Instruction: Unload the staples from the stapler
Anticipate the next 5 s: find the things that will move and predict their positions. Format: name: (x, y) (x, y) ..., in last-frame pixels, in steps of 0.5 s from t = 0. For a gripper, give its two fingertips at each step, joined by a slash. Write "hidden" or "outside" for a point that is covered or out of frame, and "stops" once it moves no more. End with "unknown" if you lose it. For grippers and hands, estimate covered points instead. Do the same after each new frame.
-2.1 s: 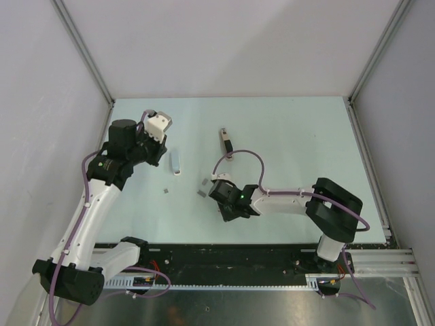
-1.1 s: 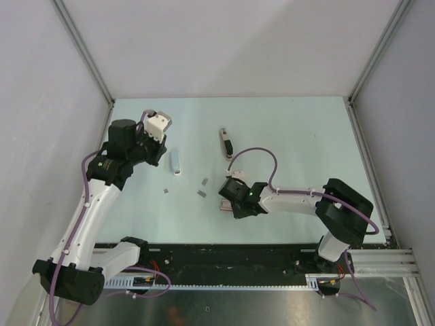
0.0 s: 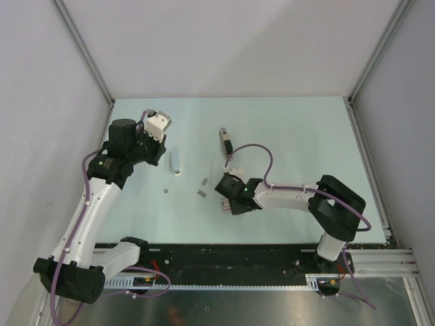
longer staple strip: (201, 194) (201, 194) hidden hidden hidden hidden (208, 121) (215, 130) (220, 133) stops
robot's left gripper: (163, 147)/(165, 149) (179, 162)/(186, 173) (204, 186)/(201, 202) (209, 193)/(202, 206) (208, 193)/(204, 200) (206, 196)/(205, 197) (222, 137)/(222, 138) (220, 126)/(220, 126) (223, 121)/(223, 121) (226, 125)/(226, 125) (225, 127)/(225, 127)
robot's right gripper: (236, 210)/(240, 209) (224, 194)/(231, 191) (249, 179)/(256, 179) (249, 171)/(254, 171) (249, 173)/(253, 172) (250, 172)/(254, 171) (252, 164)/(258, 164) (234, 146)/(241, 142) (227, 140)/(232, 135) (223, 135)/(226, 133) (221, 134)/(222, 133)

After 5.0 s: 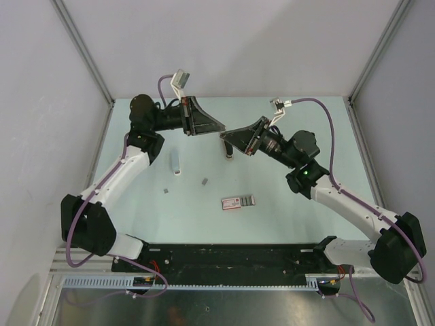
longer staple strip: (222, 134) (226, 151) hidden hidden hidden hidden hidden hidden hidden hidden hidden
robot's left gripper: (225, 127)/(225, 127) (217, 119)/(224, 124) (183, 134)/(202, 143) (180, 139)/(199, 151) (183, 141)/(202, 153) stops
robot's right gripper: (221, 134)/(222, 133) (226, 148)/(228, 147) (239, 195)/(241, 195) (244, 198)/(245, 198) (243, 201)/(244, 201) (241, 202)/(243, 201) (243, 202)/(244, 202) (243, 203)/(244, 202) (242, 203)/(244, 203) (241, 204)/(246, 203) (242, 199)/(242, 199)

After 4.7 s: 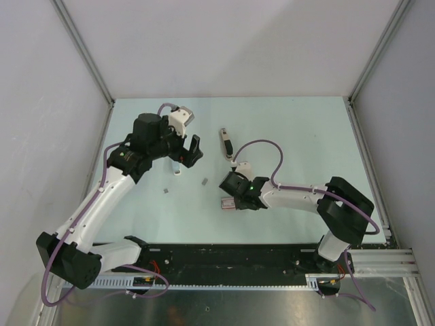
robot's right gripper: (240, 203)/(246, 202) (242, 201)/(242, 201) (243, 207)/(243, 207) (243, 208)/(243, 208) (243, 205)/(243, 205) (243, 204)/(243, 204) (242, 209)/(242, 209) (243, 209)/(243, 209) (242, 207)/(242, 207) (241, 207)/(241, 207) (220, 187)/(231, 185)

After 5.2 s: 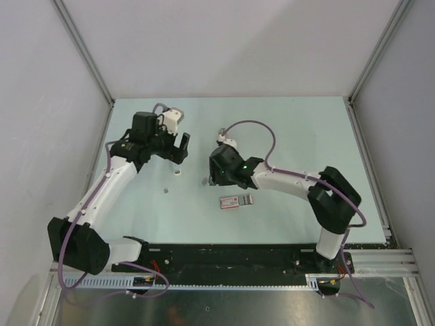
robot's left gripper: (167, 143)/(187, 154) (150, 141)/(172, 149) (151, 143)/(172, 151) stops
robot's right gripper: (210, 181)/(221, 180) (196, 177)/(206, 178) (205, 178)/(214, 179) (203, 176)/(211, 178) (205, 180)/(209, 180) (207, 180)/(207, 180) (217, 186)/(217, 186) (242, 195)/(242, 195) (242, 196)/(242, 196) (244, 198)/(244, 198) (245, 198)/(245, 198)

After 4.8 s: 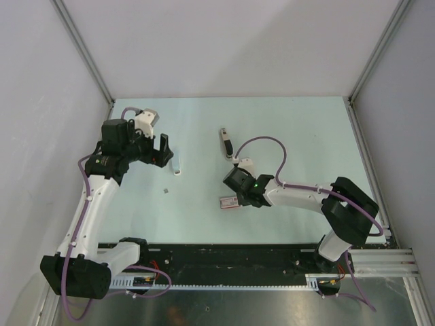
robot's left gripper: (152, 145)/(172, 153) (152, 146)/(172, 154) (152, 146)/(172, 154) (152, 146)/(172, 154) (152, 146)/(173, 154) (152, 146)/(173, 154) (153, 146)/(173, 155) (154, 148)/(174, 156) (155, 148)/(175, 157) (160, 151)/(180, 162) (185, 175)/(198, 192)
robot's right gripper: (245, 198)/(245, 198) (245, 198)/(245, 198) (245, 198)/(245, 198) (245, 198)/(245, 198) (245, 198)/(245, 198) (245, 198)/(245, 198) (245, 198)/(245, 198) (244, 198)/(246, 198) (241, 196)/(247, 195) (247, 197)/(247, 197) (253, 197)/(255, 197)

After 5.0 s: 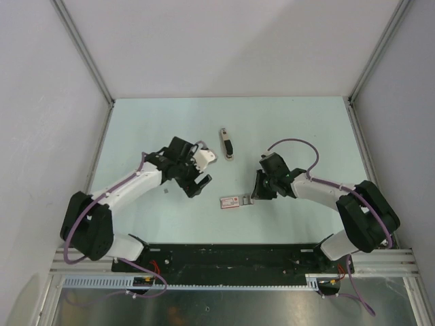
red and white staple box: (237, 201) (237, 201) (234, 201) (231, 202) (231, 202) stops
robot's left gripper: (188, 176)/(200, 193) (205, 185)/(211, 204) (212, 181)/(217, 199) stops
robot's right gripper: (252, 197)/(255, 197) (250, 199)/(252, 199) (247, 200)/(248, 200) (242, 200)/(245, 201) (241, 201)/(244, 202) (243, 200)/(246, 201) (244, 201)/(245, 201) (240, 201)/(240, 201) (235, 201)/(237, 202) (239, 203)/(240, 203) (236, 203)/(236, 203)

